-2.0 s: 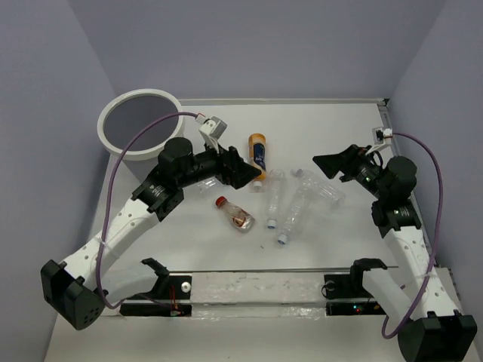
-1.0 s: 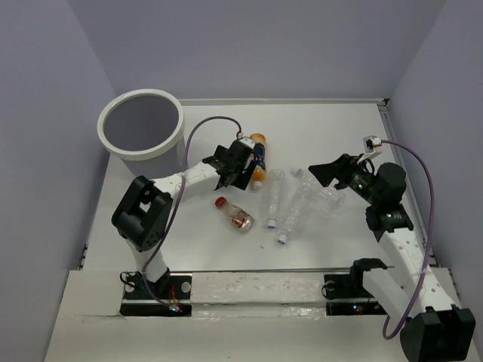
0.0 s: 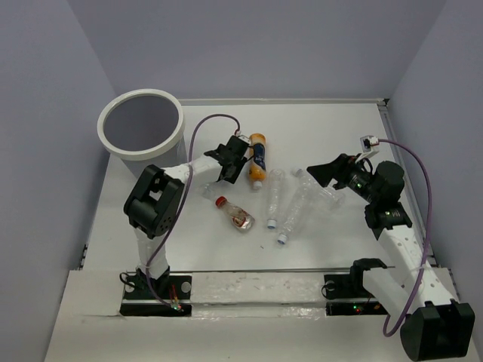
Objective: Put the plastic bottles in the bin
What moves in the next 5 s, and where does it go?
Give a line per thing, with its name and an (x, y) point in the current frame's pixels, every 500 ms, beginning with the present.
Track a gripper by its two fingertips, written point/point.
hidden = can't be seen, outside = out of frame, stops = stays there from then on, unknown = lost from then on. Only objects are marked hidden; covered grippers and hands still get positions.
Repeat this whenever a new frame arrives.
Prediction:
blue-label water bottle: (225, 171) (193, 97) (126, 85) (147, 133) (154, 144) stops
small red-capped bottle: (235, 214) (235, 214) (235, 214) (235, 214) (231, 208) (210, 172) (177, 142) (144, 130) (147, 139) (151, 138) (151, 138)
robot's left gripper: (214, 168)/(228, 176) (184, 97)/(207, 99) (115, 84)/(136, 75) (111, 108)/(139, 93) (138, 120)/(166, 117) (187, 157)/(202, 176) (170, 159)/(188, 190) (170, 155)/(189, 180) (227, 146)/(241, 152) (245, 143)/(269, 141) (241, 142)/(264, 142)
robot's right gripper: (307, 167)/(320, 165) (298, 172)/(310, 170) (250, 189)/(264, 179) (217, 215)/(233, 198) (224, 216)/(234, 207) (217, 190)/(222, 186) (154, 108)/(160, 104) (136, 120)/(153, 109) (243, 134)/(251, 132) (284, 180)/(299, 180) (281, 184)/(298, 184)

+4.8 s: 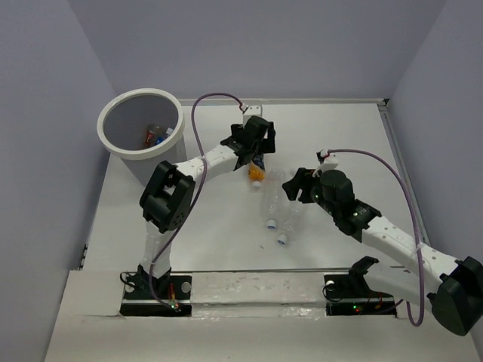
orange bottle with dark blue label: (257, 160) (251, 158) (244, 157) (207, 116) (153, 104) hidden hidden hidden hidden (138, 147) (138, 147)
clear plastic bottle: (275, 198) (275, 198) (275, 198) (271, 193) (254, 176) (229, 147) (204, 105) hidden (137, 137) stops
robot's left gripper: (244, 144)/(268, 143) (239, 144)/(260, 145) (236, 143)/(251, 143) (208, 79)/(228, 76) (108, 84)/(126, 72) (95, 104)/(113, 90) (93, 102)/(120, 81) (100, 116)/(129, 107) (165, 132)/(188, 146) (258, 174)/(280, 188) (277, 194)/(299, 206)
robot's right gripper: (284, 182)/(299, 182) (276, 184)/(294, 183) (270, 181)/(290, 182) (263, 172)/(278, 173) (257, 161)/(271, 161) (237, 143)/(252, 140) (209, 86)/(225, 81) (157, 108)/(172, 100) (184, 127)/(204, 114) (311, 155)/(319, 156) (309, 166)/(331, 167)

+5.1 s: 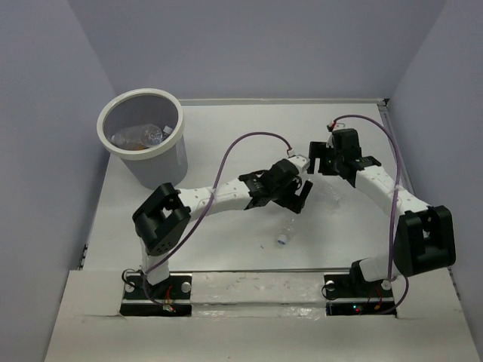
clear plastic bottle: (294, 213) (292, 213) (264, 176) (153, 92) hidden hidden hidden (134, 131) stops
clear plastic bottle: (319, 187) (319, 187) (315, 186) (295, 181) (285, 178) (266, 164) (221, 139) (163, 111) (139, 110) (139, 124) (141, 133)
robot's left gripper: (281, 194)/(302, 206) (287, 202)/(303, 213) (270, 176)/(288, 185) (135, 74)/(161, 65) (104, 78)/(126, 64) (113, 96)/(141, 81) (107, 91)/(137, 74) (102, 124)/(131, 122) (113, 131)/(142, 130) (111, 126)/(140, 124) (121, 131)/(150, 131)
robot's right gripper: (308, 166)/(330, 167) (305, 177)/(326, 177) (301, 179)/(319, 179) (284, 177)/(299, 177) (275, 172)/(288, 170) (259, 162)/(271, 159) (214, 138)/(224, 132) (157, 92)/(167, 83) (135, 112)/(147, 103) (136, 118)/(153, 105) (203, 121)/(203, 121)

